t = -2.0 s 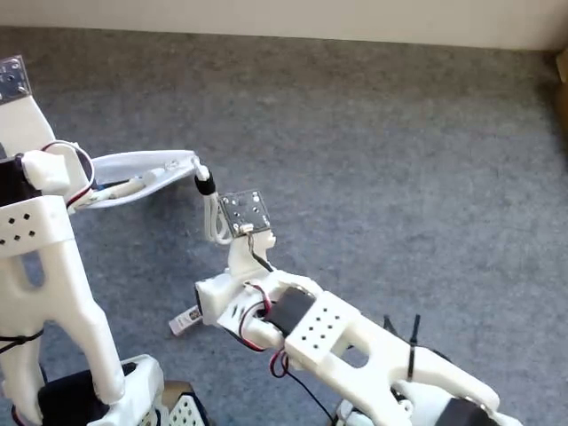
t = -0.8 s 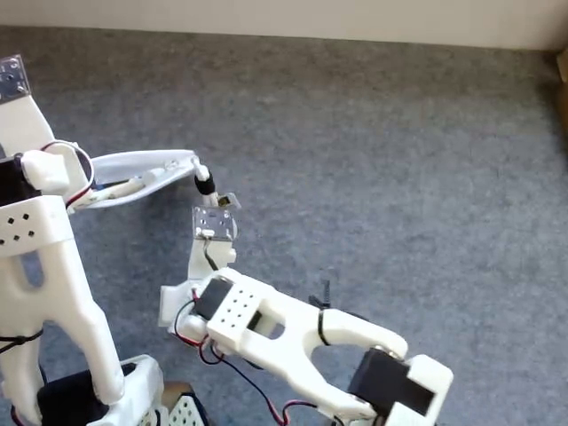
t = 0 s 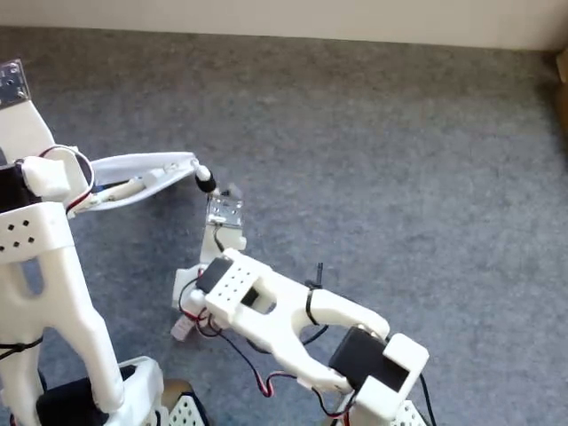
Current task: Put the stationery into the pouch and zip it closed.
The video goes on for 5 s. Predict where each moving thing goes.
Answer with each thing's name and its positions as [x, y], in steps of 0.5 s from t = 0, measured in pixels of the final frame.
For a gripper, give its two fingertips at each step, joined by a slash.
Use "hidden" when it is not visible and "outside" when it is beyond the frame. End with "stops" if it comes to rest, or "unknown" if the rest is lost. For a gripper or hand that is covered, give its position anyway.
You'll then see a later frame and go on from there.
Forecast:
small white rectangular box: [193, 313] [222, 307] [258, 281] [266, 281] [269, 285] [272, 288] [274, 297] [279, 305] [273, 306] [261, 293] [256, 285]
white cable bundle zipper pull: [217, 204] [225, 193] [230, 177] [225, 187] [223, 189] [221, 191] [219, 195] [216, 200] [212, 203] stops
right gripper: [213, 299]/[199, 288] [233, 288]/[217, 284] [263, 259]/[247, 263] [271, 259]/[255, 263] [274, 263]/[258, 266] [278, 267]/[262, 270] [278, 274]/[262, 278] [282, 282]/[266, 287] [275, 282]/[259, 286] [262, 265]/[246, 271] [241, 230]/[224, 237]

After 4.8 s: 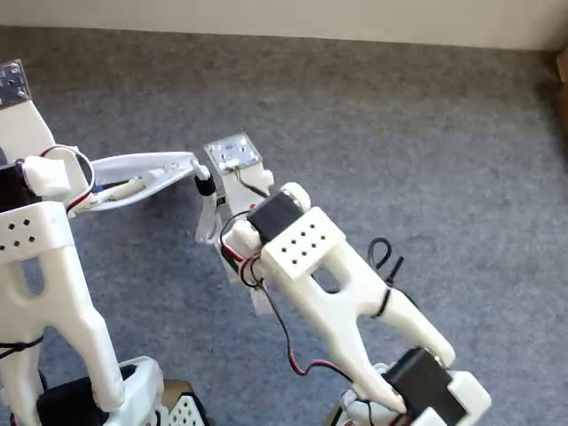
small white rectangular box: [256, 285] hidden [171, 143] [153, 113] [140, 111] [130, 143] [124, 147] [118, 152] [126, 170] [132, 174] [138, 174]
right gripper: [256, 254]/[239, 261] [220, 193]/[201, 202] [183, 114]/[160, 122] [169, 80]/[146, 90] [154, 79]/[132, 91] [136, 117]/[116, 136] [130, 123]/[108, 142] [123, 130]/[100, 147] [119, 146]/[103, 166] [132, 135]/[109, 170] [154, 127]/[124, 171]

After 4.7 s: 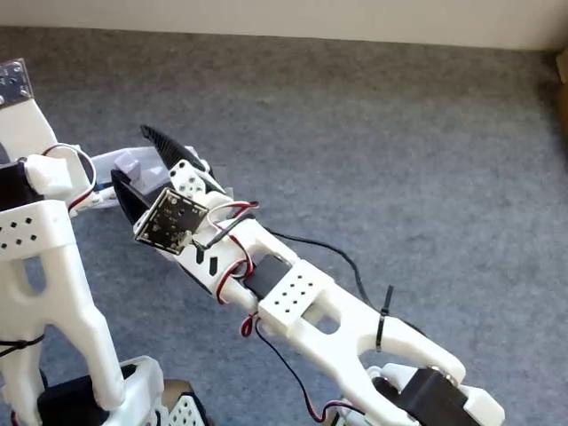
small white rectangular box: [135, 173] [140, 175] [146, 178] stops
right gripper: [142, 125]/[113, 170] [162, 128]/[131, 172] [183, 131]/[150, 174] [218, 152]/[185, 192] [289, 158]/[247, 188] [282, 173]/[240, 205] [236, 174]/[202, 209] [233, 186]/[201, 218] [223, 162]/[190, 196] [217, 161]/[186, 193] [217, 161]/[186, 193]

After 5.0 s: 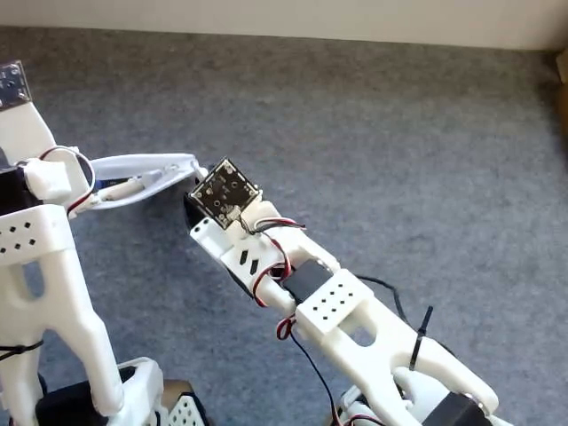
translucent zipper pouch: [129, 181] [129, 181] [129, 181] [129, 181] [129, 182] [129, 184] [136, 186] [146, 188] [160, 187] [201, 183] [237, 171]
small white rectangular box: [149, 179] [149, 179] [149, 179] [149, 179] [149, 180] [150, 182] [155, 186] [161, 187] [172, 185] [205, 179] hidden
white pen with blue tip: [115, 191] [115, 191] [115, 191] [115, 191] [115, 191] [116, 192] [119, 191] [124, 190] [135, 186] hidden hidden
white cable bundle zipper pull: [212, 207] [212, 207] [212, 207] [212, 207] [213, 209] [218, 218] [237, 235] [251, 247] [266, 264] [273, 272] [272, 272]
left gripper: [77, 193]/[79, 201] [77, 193]/[79, 201] [77, 193]/[79, 201] [77, 193]/[79, 201] [77, 193]/[79, 201] [78, 192]/[80, 200] [84, 190]/[86, 198] [93, 187]/[95, 195] [110, 182]/[112, 190] [152, 175]/[154, 183] [195, 162]/[201, 170]
right gripper: [217, 161]/[186, 193] [217, 162]/[186, 193] [217, 164]/[186, 193] [215, 168]/[188, 191] [212, 176]/[193, 190] [210, 188]/[197, 202] [231, 200]/[218, 213] [245, 206]/[231, 218] [260, 219]/[245, 230] [268, 228]/[251, 239] [269, 230]/[251, 240]

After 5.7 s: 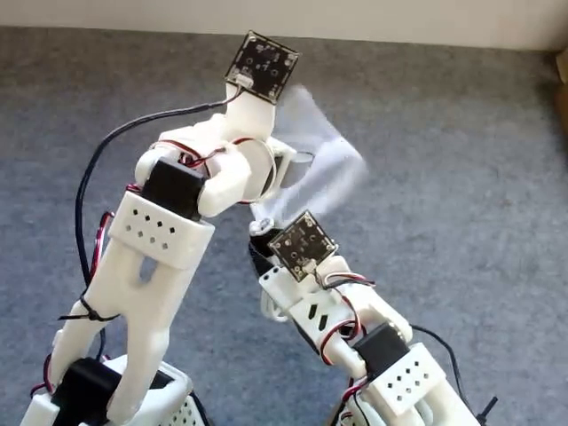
translucent zipper pouch: [300, 160] [313, 178] [330, 158] [342, 160] [343, 161] [342, 161] [342, 158] [336, 154] [330, 160] [328, 160] [323, 160]
white pen with blue tip: hidden [314, 168] [322, 149] [328, 152] [334, 154] [337, 154] [337, 152] [330, 151] [325, 157] [323, 157] [319, 159]
white cable bundle zipper pull: [272, 272] [276, 269] [315, 250] [327, 241] [332, 239] [332, 239] [334, 239] [339, 232] [347, 223] [348, 220] [336, 225]
left gripper: [241, 162]/[271, 177] [240, 162]/[283, 180] [237, 164]/[279, 191] [263, 180]/[306, 217] [277, 178]/[317, 218] [293, 167]/[329, 206] [304, 163]/[335, 199] [303, 168]/[331, 199] [298, 176]/[324, 204] [296, 176]/[321, 202] [295, 163]/[323, 191]
right gripper: [269, 231]/[249, 241] [275, 229]/[257, 237] [328, 210]/[305, 216] [349, 204]/[322, 207] [357, 202]/[332, 203] [357, 202]/[332, 203] [358, 202]/[333, 203] [363, 197]/[338, 198] [372, 191]/[347, 190] [375, 188]/[349, 187] [361, 193]/[335, 191]

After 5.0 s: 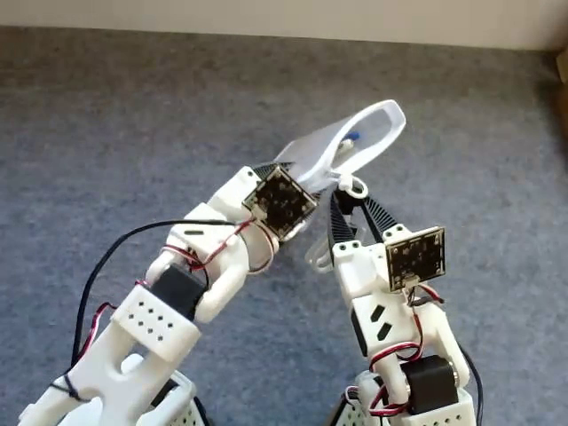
translucent zipper pouch: [323, 160] [326, 163] [325, 163] [325, 164] [325, 167] [325, 169] [327, 171] [328, 172] [317, 171] [306, 170] [297, 169]
white pen with blue tip: [319, 159] [321, 163] [321, 163] [321, 163] [321, 164] [322, 165] [324, 166] [326, 167] [315, 168] [304, 170] [295, 171]
white cable bundle zipper pull: [336, 225] [337, 226] [336, 226] [341, 226] [354, 225] [366, 223] [377, 220] [388, 217] [368, 215] [349, 213] [333, 212]
left gripper: [295, 163]/[323, 191] [309, 169]/[334, 195] [310, 177]/[329, 195] [314, 181]/[325, 195] [318, 187]/[324, 197] [321, 190]/[324, 198] [322, 191]/[325, 199] [323, 192]/[327, 200] [305, 190]/[311, 200] [288, 189]/[296, 201] [273, 187]/[283, 201]
right gripper: [361, 193]/[335, 191] [362, 193]/[335, 193] [361, 193]/[335, 193] [365, 191]/[340, 190] [376, 185]/[353, 185] [388, 178]/[366, 179] [401, 172]/[380, 173] [414, 165]/[394, 166] [396, 175]/[368, 182] [378, 184]/[343, 198] [363, 192]/[322, 211]

